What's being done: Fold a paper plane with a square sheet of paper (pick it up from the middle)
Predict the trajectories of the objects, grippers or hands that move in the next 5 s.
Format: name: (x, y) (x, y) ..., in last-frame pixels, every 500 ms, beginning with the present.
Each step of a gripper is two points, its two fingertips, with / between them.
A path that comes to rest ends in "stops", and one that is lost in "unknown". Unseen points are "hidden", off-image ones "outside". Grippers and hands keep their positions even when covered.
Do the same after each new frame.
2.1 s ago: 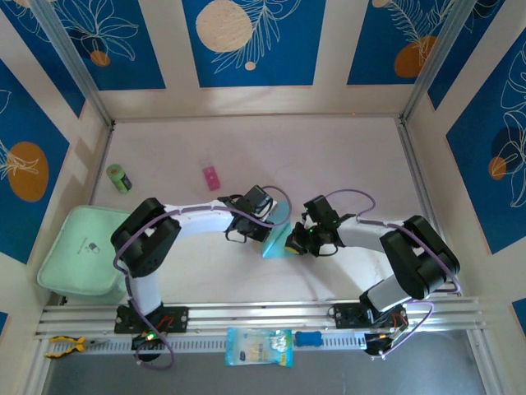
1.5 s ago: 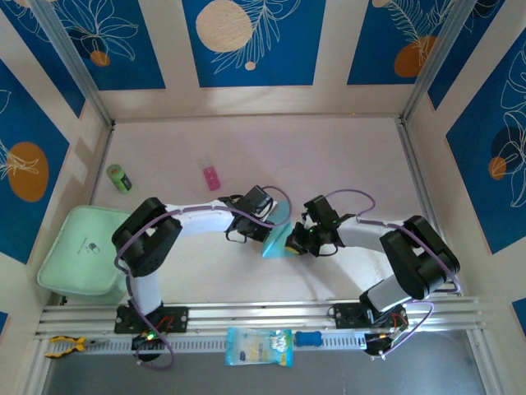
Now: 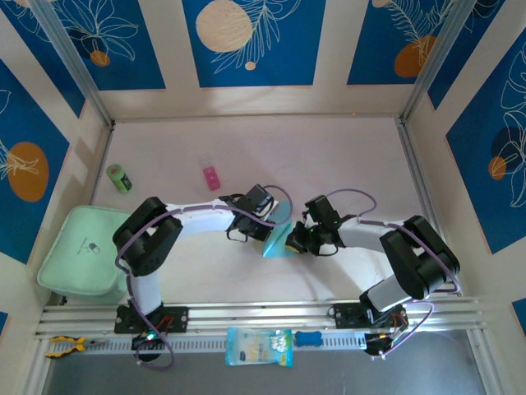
robot's right gripper: (288, 246)/(288, 246) (288, 245)/(288, 246) (288, 245)/(288, 245) (279, 233)/(280, 233) (274, 232)/(275, 232) (277, 236)/(278, 236) (282, 231)/(282, 231) (286, 227)/(286, 227) (290, 227)/(290, 227) (298, 221)/(298, 221) (284, 223)/(284, 223)

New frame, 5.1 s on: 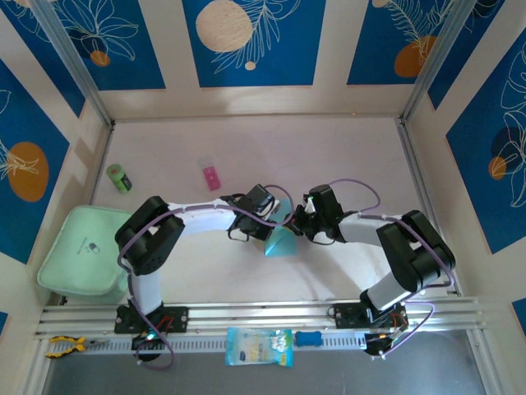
robot's left gripper: (267, 233)/(267, 233) (267, 233)/(267, 233) (266, 223)/(270, 225) (282, 243)/(282, 243) (280, 247)/(281, 247) (276, 249)/(277, 250) (271, 251)/(272, 252) (264, 252)/(265, 252) (266, 248)/(267, 248) (270, 245)/(270, 245) (264, 249)/(265, 249)

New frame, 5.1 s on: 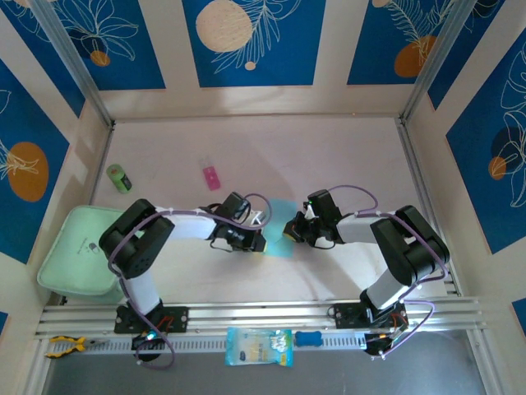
robot's left gripper: (263, 250)/(264, 250) (255, 253)/(255, 253) (273, 230)/(273, 230) (273, 235)/(273, 235) (272, 235)/(272, 235) (272, 235)/(272, 235) (272, 235)/(272, 235) (269, 235)/(270, 235) (279, 232)/(280, 232) (283, 237)/(283, 237) (279, 240)/(280, 240)
robot's right gripper: (286, 232)/(286, 232) (287, 232)/(287, 232) (288, 228)/(289, 229) (288, 228)/(288, 228) (279, 228)/(279, 228) (289, 226)/(289, 226) (295, 216)/(295, 216) (287, 226)/(287, 226) stops

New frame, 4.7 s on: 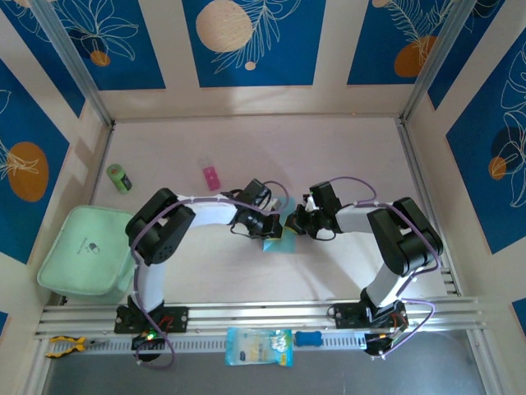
robot's left gripper: (281, 238)/(281, 238) (277, 242)/(277, 242) (267, 246)/(268, 246) (259, 249)/(260, 248) (264, 235)/(266, 235) (266, 242)/(266, 241) stops
robot's right gripper: (287, 226)/(287, 226) (287, 226)/(287, 226) (287, 227)/(287, 227) (287, 227)/(287, 227) (287, 226)/(287, 227) (287, 226)/(288, 226) (278, 229)/(278, 229) (275, 235)/(275, 235) (273, 236)/(273, 236) (273, 238)/(274, 238) (284, 229)/(285, 229)

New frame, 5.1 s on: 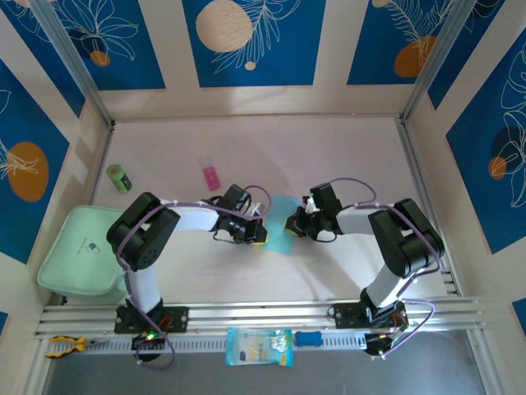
light blue paper sheet: (281, 224) (279, 225) (279, 225) (279, 225) (279, 225) (279, 225) (279, 225) (279, 225) (279, 226) (289, 228) (298, 231)
robot's left gripper: (266, 242)/(266, 242) (263, 243)/(264, 243) (271, 221)/(273, 221) (267, 230)/(268, 230) (268, 230)/(268, 230) (268, 230)/(268, 230) (268, 231)/(268, 231) (268, 231)/(268, 231) (264, 232)/(267, 232) (258, 229)/(264, 229) (253, 226)/(261, 226)
robot's right gripper: (287, 228)/(287, 228) (296, 221)/(297, 222) (290, 240)/(294, 243) (287, 244)/(293, 248) (282, 245)/(289, 249) (276, 235)/(284, 241) (282, 224)/(289, 231) (283, 222)/(289, 228) (288, 223)/(288, 224) (293, 216)/(293, 216) (309, 223)/(309, 223)

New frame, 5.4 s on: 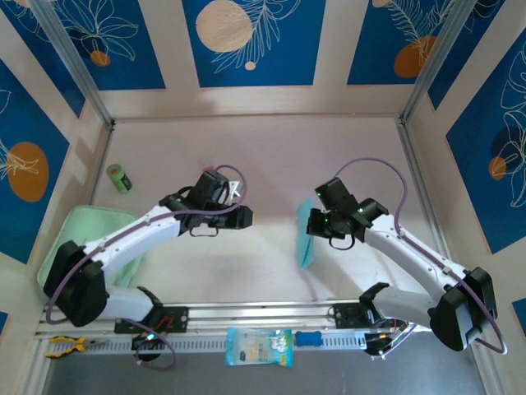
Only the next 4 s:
light blue paper sheet: (306, 233) (295, 230) (285, 228) (283, 228) stops
robot's left gripper: (241, 220)/(251, 220) (209, 216)/(229, 214) (184, 218)/(207, 212) (207, 222)/(226, 215) (235, 226)/(250, 220) (249, 228)/(264, 222) (257, 228)/(269, 224) (261, 230)/(270, 227) (263, 231)/(271, 228)
robot's right gripper: (313, 227)/(314, 227) (323, 208)/(323, 208) (275, 220)/(277, 219) (286, 220)/(291, 221) (290, 230)/(290, 231) stops

